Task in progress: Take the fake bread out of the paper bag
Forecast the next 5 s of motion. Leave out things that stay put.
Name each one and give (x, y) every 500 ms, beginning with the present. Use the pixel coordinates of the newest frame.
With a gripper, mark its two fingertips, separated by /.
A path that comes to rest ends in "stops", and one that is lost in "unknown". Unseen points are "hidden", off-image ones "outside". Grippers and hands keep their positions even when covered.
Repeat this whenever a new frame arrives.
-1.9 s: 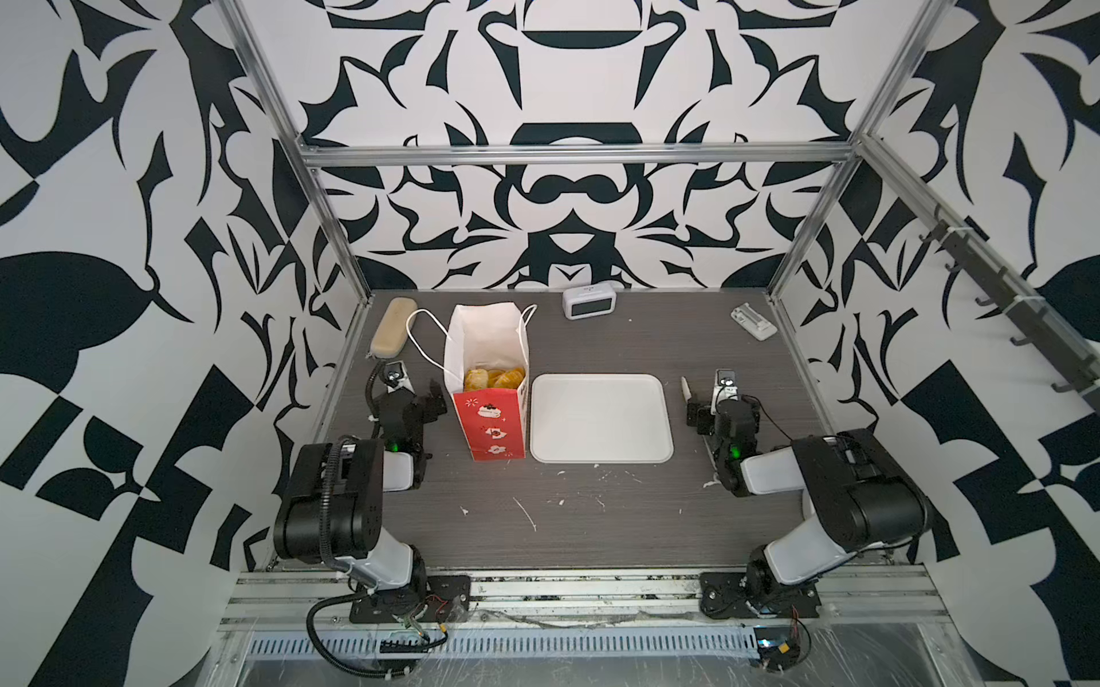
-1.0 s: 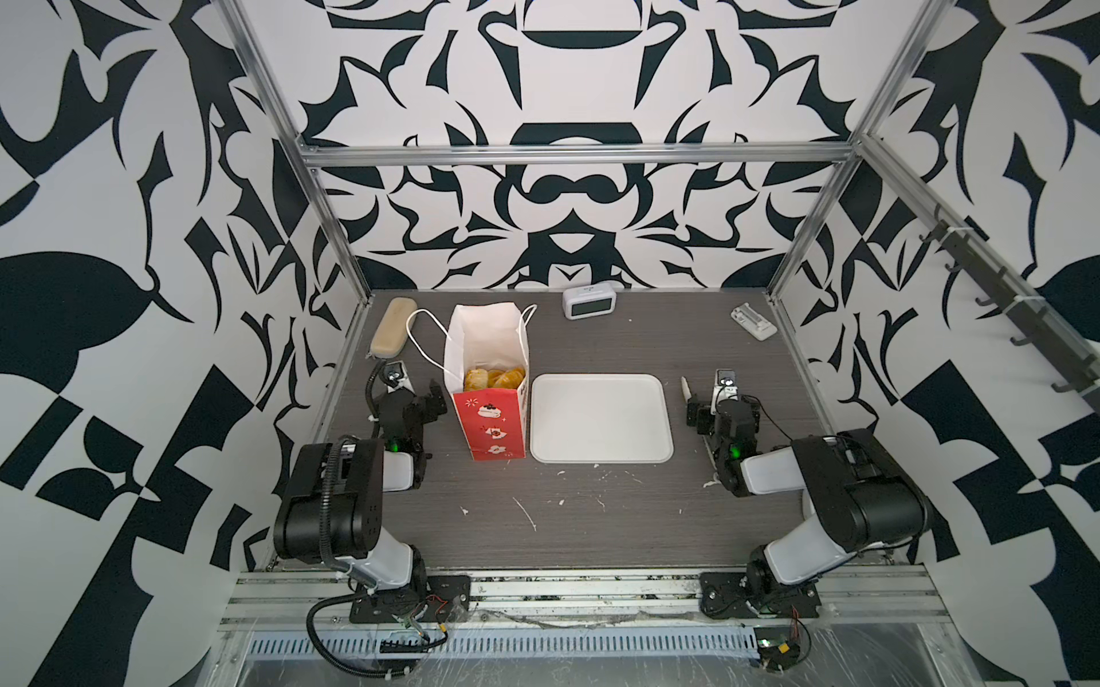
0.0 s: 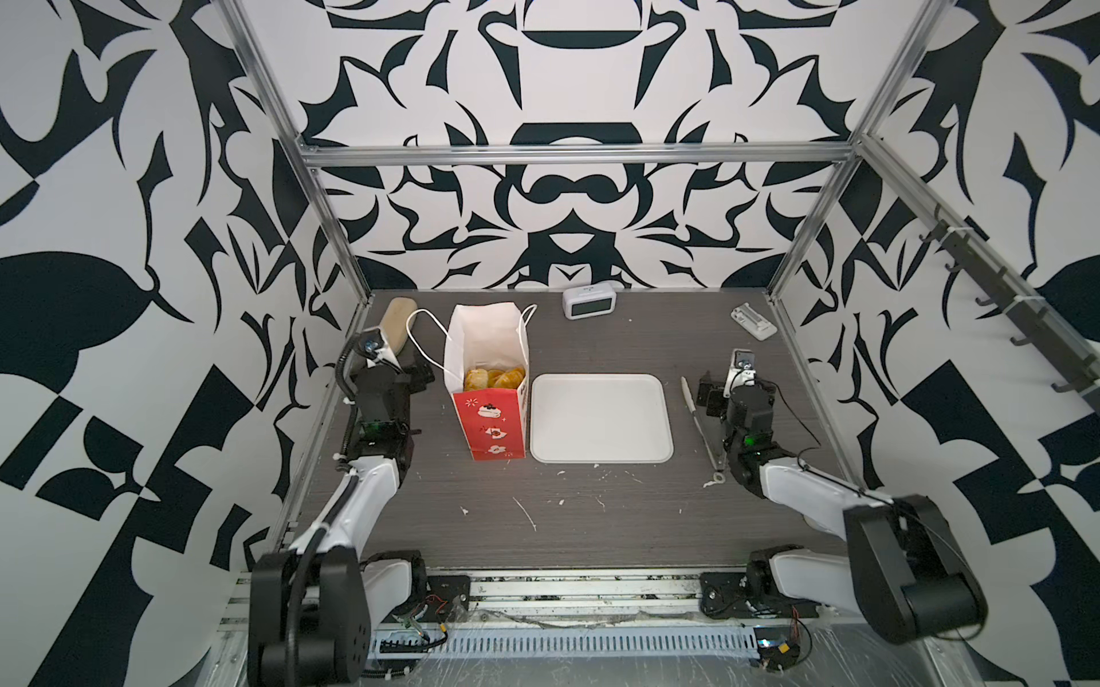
red and white paper bag: (490, 383) (490, 383) (490, 383) (490, 383) (490, 377) (489, 344) (512, 330) (535, 350) (530, 371) stops
ring-shaped fake bread: (504, 380) (504, 380) (504, 380) (504, 380) (503, 376) (500, 349) hidden hidden hidden hidden hidden
robot's left gripper: (374, 355)/(416, 345) (373, 348)/(411, 335) (429, 379)/(457, 369) (443, 371)/(461, 364) (454, 360)/(454, 360) (460, 316)/(460, 316) (491, 304)/(491, 304) (524, 333)/(524, 333) (525, 349)/(525, 349) (531, 352)/(531, 352) (533, 354)/(533, 354)
robot's right gripper: (708, 374)/(753, 378) (667, 390)/(712, 384) (665, 409)/(710, 402) (670, 418)/(715, 411) (673, 419)/(718, 413) (677, 417)/(723, 412) (686, 417)/(734, 414) (702, 412)/(753, 416) (702, 436)/(749, 442) (692, 439)/(736, 445) (694, 432)/(728, 438)

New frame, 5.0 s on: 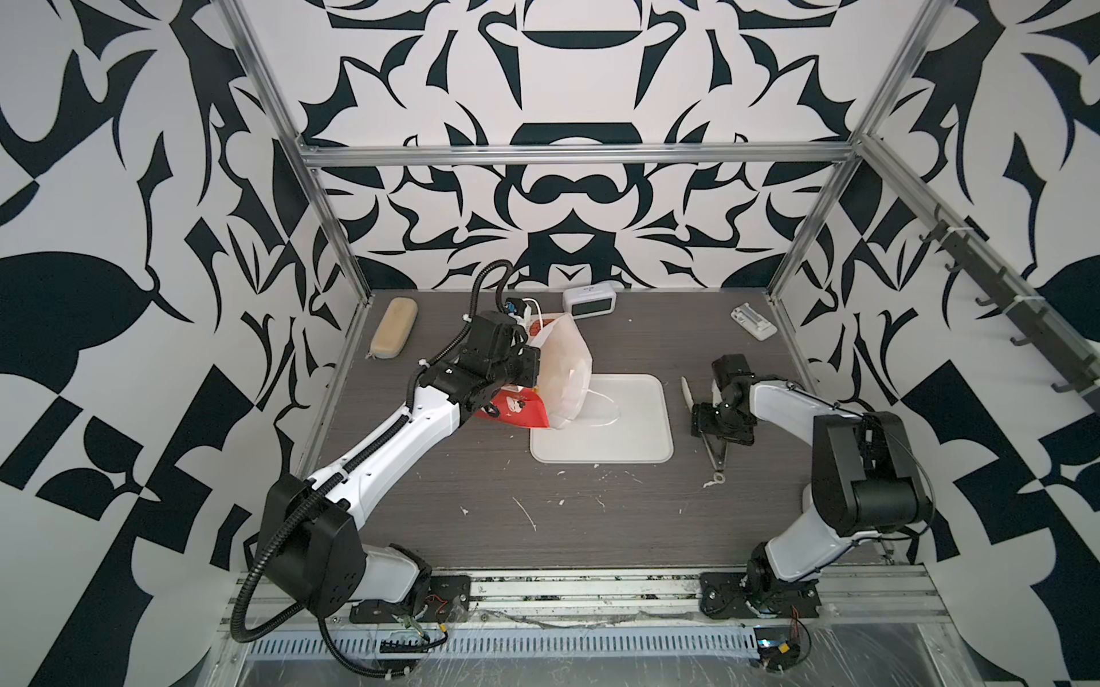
red and white paper bag: (534, 373) (537, 376) (534, 382) (524, 394) stops
metal tongs with cream tips: (708, 428) (676, 420) (643, 428) (608, 456) (586, 457) (583, 450) (584, 447) (586, 450) (586, 455) stops
robot's left gripper: (533, 354)/(533, 354) (533, 356)/(533, 356) (538, 368)/(538, 368) (538, 391)/(538, 391) stops
robot's right gripper: (694, 433)/(728, 439) (706, 431)/(711, 432) (634, 424)/(640, 421) (600, 475)/(605, 471) (579, 470)/(589, 463) (575, 461)/(588, 454) (576, 462)/(591, 454) (578, 465)/(593, 456) (575, 470)/(592, 460) (577, 473)/(593, 463) (589, 472)/(601, 454)

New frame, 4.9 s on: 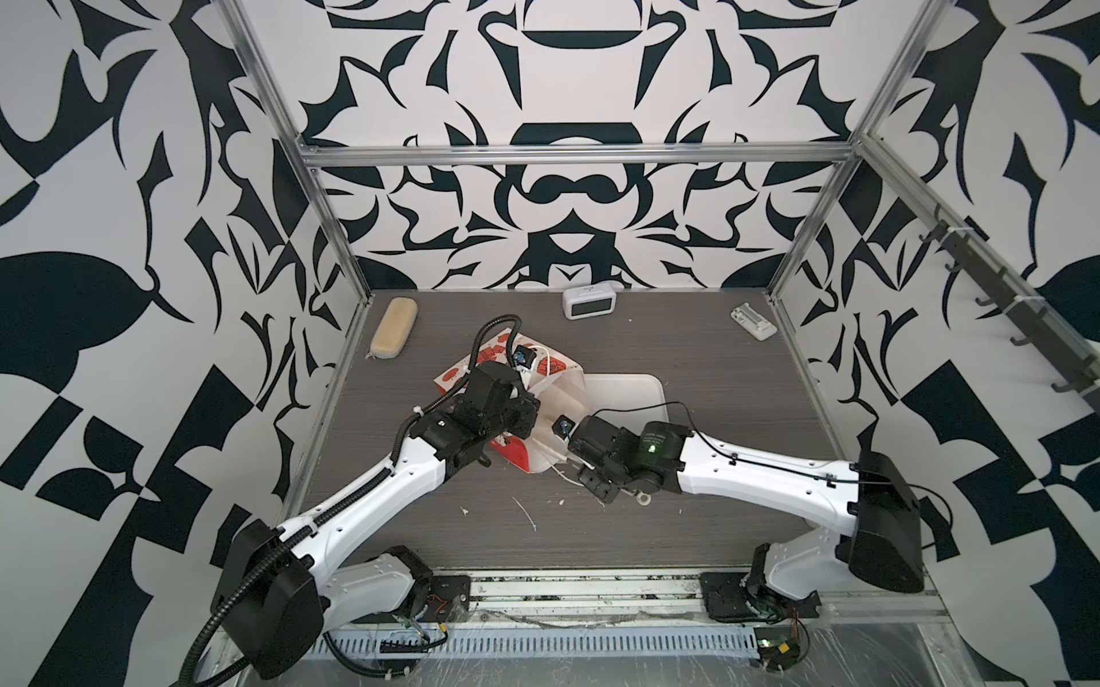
ring-shaped fake bread: hidden hidden hidden hidden hidden hidden (546, 431) (571, 424) (629, 388) (633, 389) (637, 392)
metal tongs with cream tips: (591, 462) (579, 459) (564, 455) (541, 446) (536, 442) (569, 453) (614, 470) (648, 483) (681, 467) (667, 457) (664, 457)
robot's right gripper: (588, 474)/(601, 457) (587, 460)/(596, 440) (585, 462)/(592, 441) (574, 456)/(580, 436) (572, 448)/(575, 436) (598, 450)/(601, 438) (618, 479)/(623, 467) (648, 495)/(656, 485) (676, 479)/(686, 475) (655, 467)/(664, 468) (653, 457)/(660, 461)

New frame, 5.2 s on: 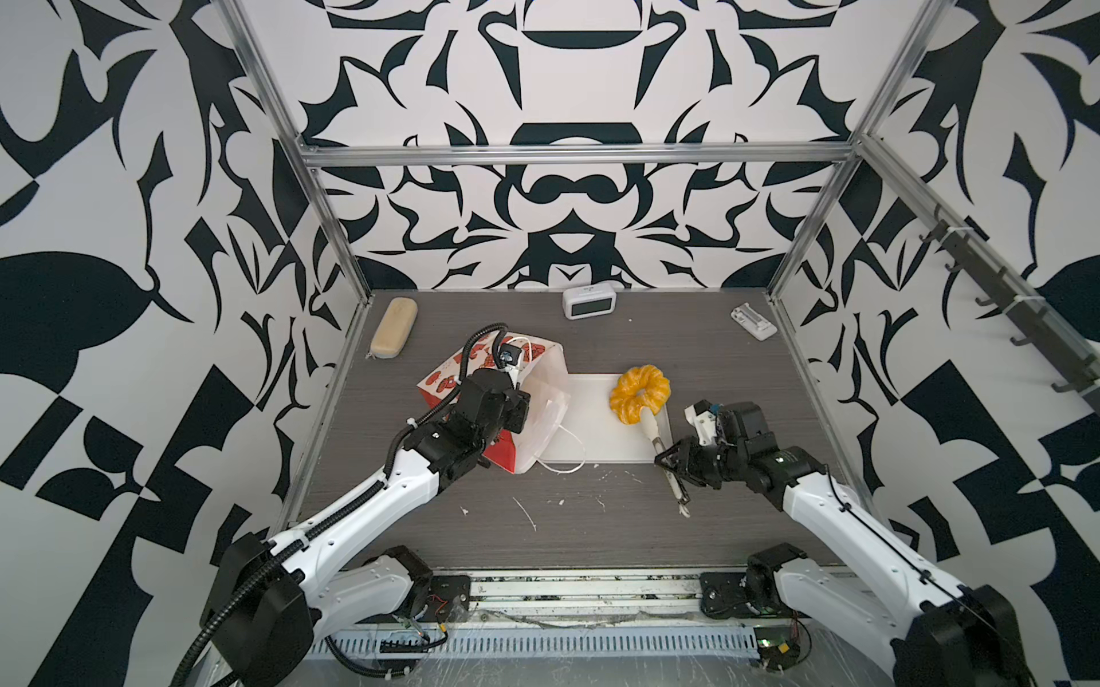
ring-shaped fake bread: (639, 393) (646, 400) (648, 408) (648, 410) (648, 410) (645, 409) (631, 402) (621, 397) (621, 397) (600, 390) (595, 395)
metal tongs with cream tips: (665, 459) (667, 465) (671, 474) (684, 473) (703, 462) (702, 454) (686, 440) (683, 432) (676, 429) (665, 423) (658, 424)
robot's right gripper: (655, 461)/(663, 465) (657, 467)/(668, 475) (661, 477)/(674, 487) (668, 474)/(679, 482) (698, 463)/(706, 466) (691, 456)/(700, 458) (677, 443)/(684, 445) (672, 433)/(680, 435) (667, 434)/(675, 436) (649, 421)/(656, 422) (649, 428)/(656, 430)

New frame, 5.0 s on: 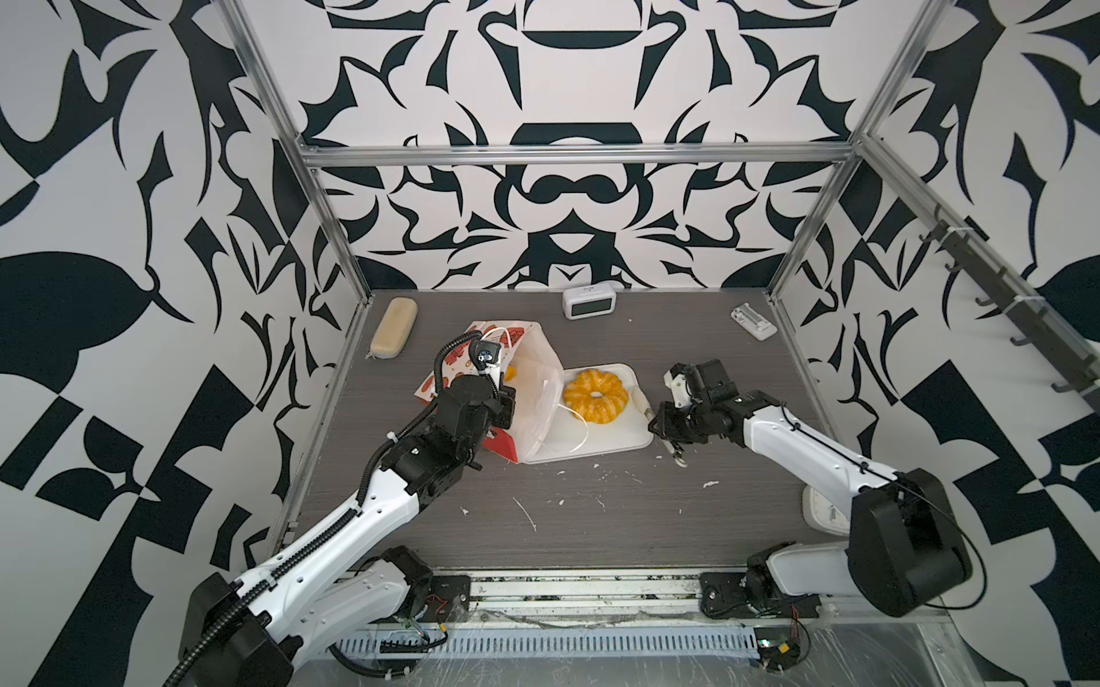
ring-shaped fake bread: (595, 395) (595, 395) (596, 392) (612, 390) stops
metal tongs with cream tips: (658, 424) (655, 423) (602, 421) (608, 418) (613, 417) (603, 424) (590, 431) (568, 439) (551, 427) (538, 421) (531, 419)
robot's left gripper: (500, 374)/(500, 374) (501, 375)/(501, 375) (493, 371)/(493, 371) (493, 372)/(493, 372) (494, 373)/(494, 373) (498, 377)/(498, 377) (511, 384)/(511, 384) (521, 390)/(521, 390) stops
robot's right gripper: (649, 428)/(656, 430) (637, 417)/(644, 418) (582, 422)/(589, 421) (600, 418)/(607, 419) (607, 420)/(614, 421) (615, 403)/(621, 403) (578, 453)/(584, 449) (555, 449)/(565, 441) (554, 435)/(568, 422) (552, 434)/(568, 416) (548, 431)/(564, 414)

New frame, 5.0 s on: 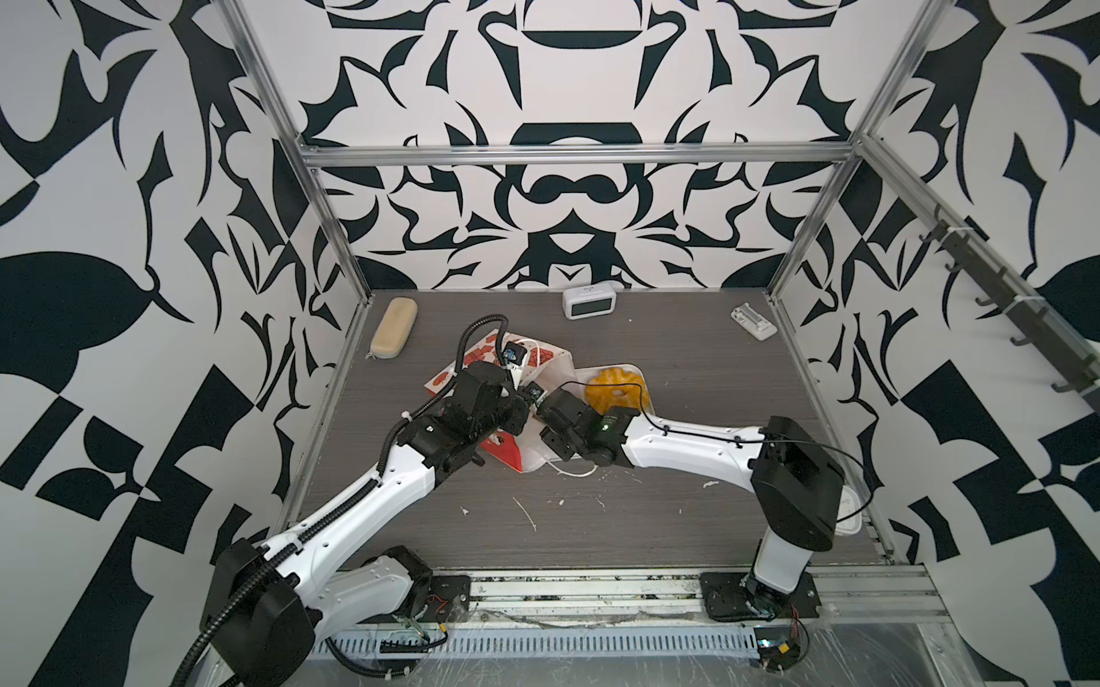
red and white paper bag: (507, 397) (519, 392) (519, 388) (513, 384) (514, 385) (525, 393) (529, 394) (529, 393) (520, 390) (514, 385) (511, 380)
metal tongs with cream tips: (531, 419) (529, 423) (520, 418) (513, 412) (519, 412) (546, 421) (554, 425) (542, 413) (534, 408) (525, 405) (516, 402)
robot's right gripper: (548, 431)/(564, 414) (547, 438)/(563, 421) (547, 432)/(562, 415) (550, 424)/(558, 415) (556, 421)/(563, 414) (563, 419)/(570, 413) (572, 429)/(581, 420) (564, 422)/(577, 405) (557, 424)/(570, 406) stops

